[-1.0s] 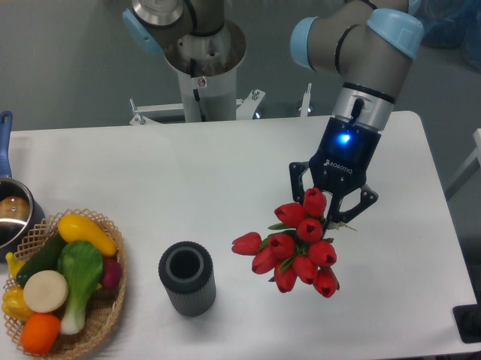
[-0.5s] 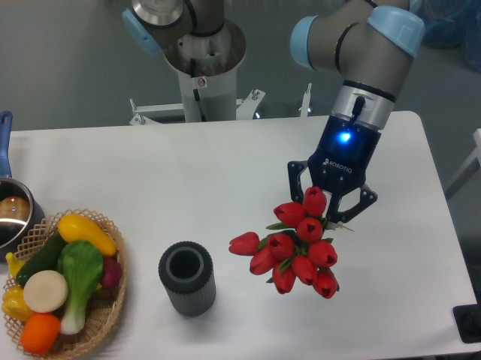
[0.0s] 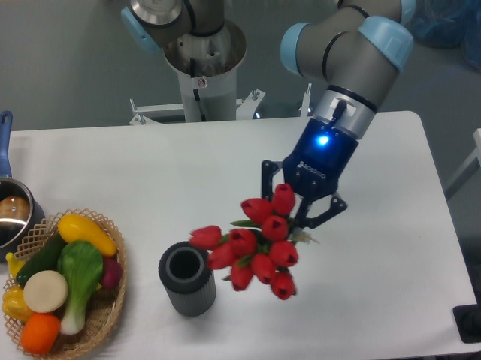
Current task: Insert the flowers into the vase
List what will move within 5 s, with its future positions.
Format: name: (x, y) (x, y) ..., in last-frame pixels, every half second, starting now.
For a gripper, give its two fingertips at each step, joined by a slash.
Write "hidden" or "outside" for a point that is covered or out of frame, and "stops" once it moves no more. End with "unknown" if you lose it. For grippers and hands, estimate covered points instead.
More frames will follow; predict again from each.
red tulip bouquet: (256, 241) (204, 213) (163, 194) (137, 195) (125, 185) (113, 170) (117, 181) (123, 195) (129, 208) (138, 229) (143, 240)
gripper: (284, 247)/(266, 236) (239, 232)/(223, 218) (183, 218)/(170, 201) (156, 222)/(145, 204) (148, 210)/(137, 193) (133, 192)/(123, 175) (139, 207)/(128, 190) (144, 217)/(133, 199) (149, 228)/(139, 210) (157, 244)/(146, 227) (160, 251)/(149, 234)

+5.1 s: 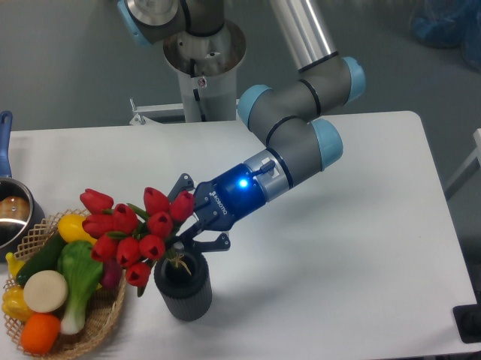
red tulip bouquet: (144, 241) (148, 251) (152, 258) (153, 259) (153, 260) (155, 262) stops
gripper: (159, 252)/(149, 234) (161, 259)/(151, 241) (166, 267)/(156, 250) (167, 267)/(157, 250) (166, 267)/(157, 250) (169, 269)/(159, 252) (173, 272)/(162, 253) (178, 274)/(164, 250) (194, 278)/(168, 236) (229, 262)/(197, 224) (297, 224)/(257, 199)

